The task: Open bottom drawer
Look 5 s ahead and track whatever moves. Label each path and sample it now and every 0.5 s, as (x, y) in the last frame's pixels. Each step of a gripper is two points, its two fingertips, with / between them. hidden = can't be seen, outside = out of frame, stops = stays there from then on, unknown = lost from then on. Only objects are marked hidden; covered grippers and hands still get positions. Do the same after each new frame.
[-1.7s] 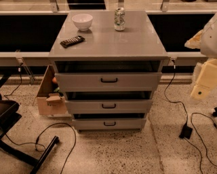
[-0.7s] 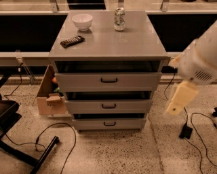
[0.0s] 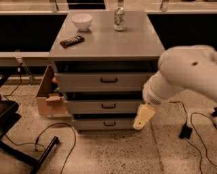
robot gripper with yellow fingers: (136, 129)/(144, 99) (131, 129)/(137, 102) (130, 129)/(134, 105) (133, 132)/(136, 108) (143, 137)/(144, 114) (150, 142)/(149, 119) (152, 146)/(148, 123) (150, 147)/(147, 125) (145, 145)/(143, 123) (137, 140)/(137, 120) (131, 138)/(131, 119)

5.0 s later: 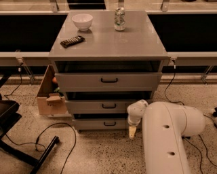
grey drawer with black handle: (109, 122) (109, 122) (109, 122) (109, 122) (109, 122) (109, 122) (109, 125) stops
robot gripper with yellow fingers: (131, 138)/(131, 119) (128, 140)/(128, 121) (127, 141)/(127, 122) (127, 140)/(127, 122) (126, 138)/(126, 121) (125, 135)/(126, 122) (126, 130)/(126, 126) (126, 134)/(126, 129) (126, 133)/(126, 129) (126, 134)/(126, 128) (125, 137)/(126, 124)

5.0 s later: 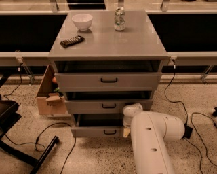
robot gripper with yellow fingers: (125, 137)/(126, 124) (125, 140)/(126, 124) (125, 142)/(126, 123) (129, 145)/(129, 131) (132, 149)/(132, 138) (134, 152)/(133, 142) (132, 156)/(131, 139) (129, 156)/(129, 135) (127, 153)/(127, 133) (126, 151)/(126, 133) (125, 150)/(125, 133)

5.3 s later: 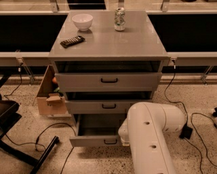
grey drawer with black handle: (109, 130) (109, 132) (109, 133) (109, 134) stops
robot gripper with yellow fingers: (126, 144)/(126, 138) (126, 144)/(126, 140) (126, 145)/(126, 142) (127, 146)/(127, 143) (127, 147)/(127, 144) (128, 148)/(128, 144) (128, 149)/(128, 145) (129, 149)/(129, 145) (129, 149)/(129, 145) (129, 158)/(129, 141) (130, 164)/(130, 142)

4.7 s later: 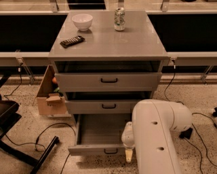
robot gripper with yellow fingers: (129, 162)/(129, 139) (130, 165)/(130, 144) (132, 163)/(132, 150) (134, 159)/(134, 154) (134, 158)/(134, 153) (134, 157)/(134, 152) (134, 159)/(134, 151) (134, 163)/(134, 149) (133, 172)/(134, 146) (140, 167)/(141, 141) (146, 161)/(149, 136)

